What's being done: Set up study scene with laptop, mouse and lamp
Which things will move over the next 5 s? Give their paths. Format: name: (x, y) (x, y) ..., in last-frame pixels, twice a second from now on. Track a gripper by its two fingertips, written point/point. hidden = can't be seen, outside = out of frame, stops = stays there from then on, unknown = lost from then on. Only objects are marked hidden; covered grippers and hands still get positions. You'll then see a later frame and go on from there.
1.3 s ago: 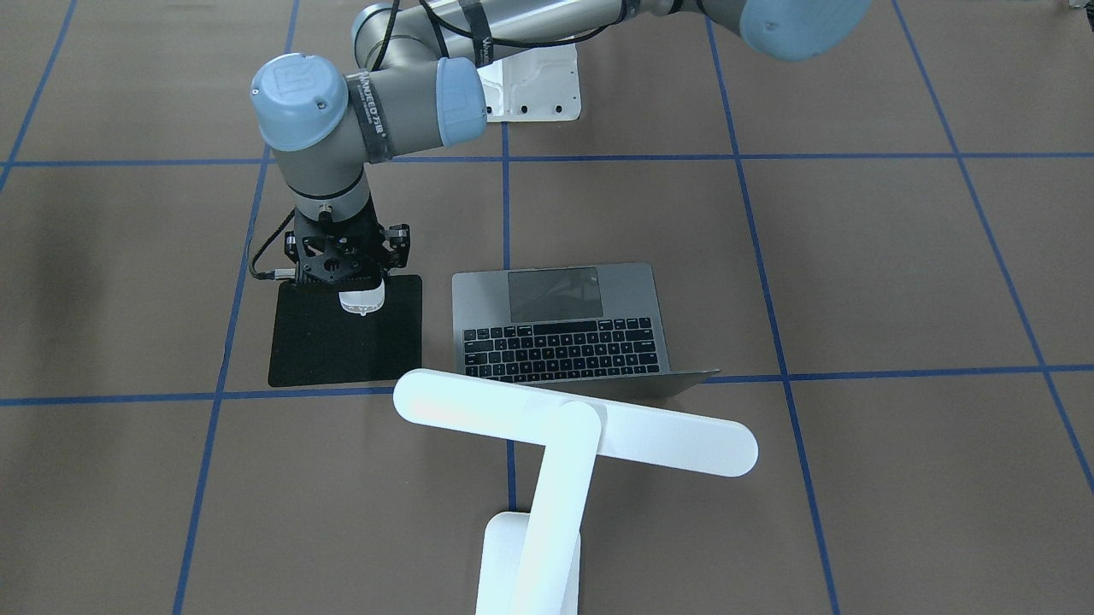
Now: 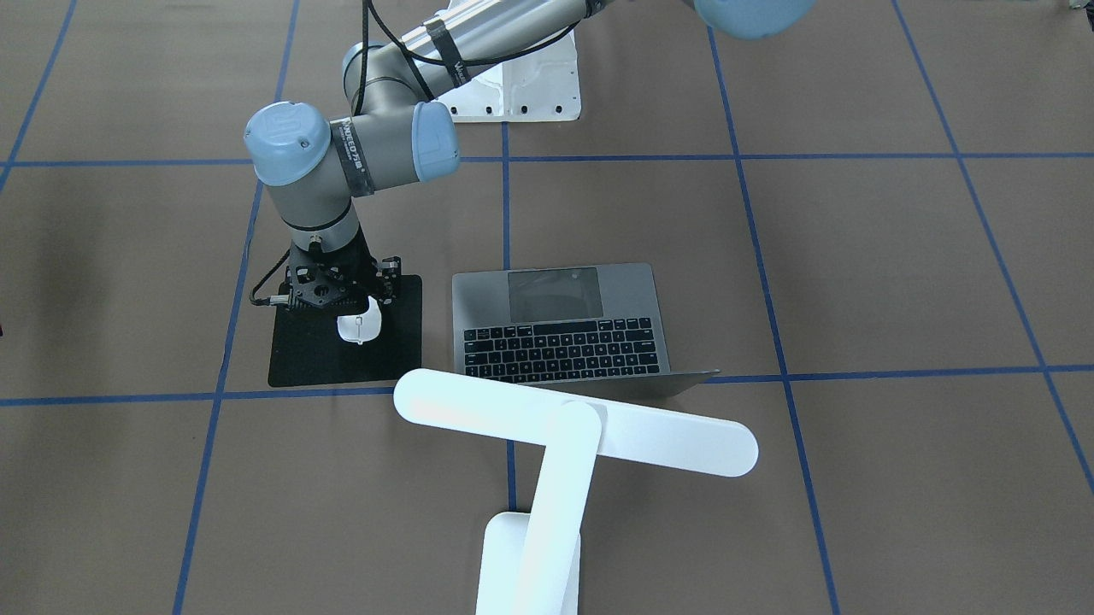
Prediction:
white computer mouse: (356, 309) (361, 320) (366, 330) stops
robot's left gripper: (382, 313)/(341, 316) (385, 311)/(323, 313) (420, 291)/(353, 291) (602, 256)/(537, 249) (814, 260)/(749, 247) (1016, 266)/(948, 249) outside/(1056, 246) outside/(1081, 230) outside/(1080, 220) stops
robot's right gripper: outside outside (0, 333)/outside outside outside outside outside outside outside outside outside

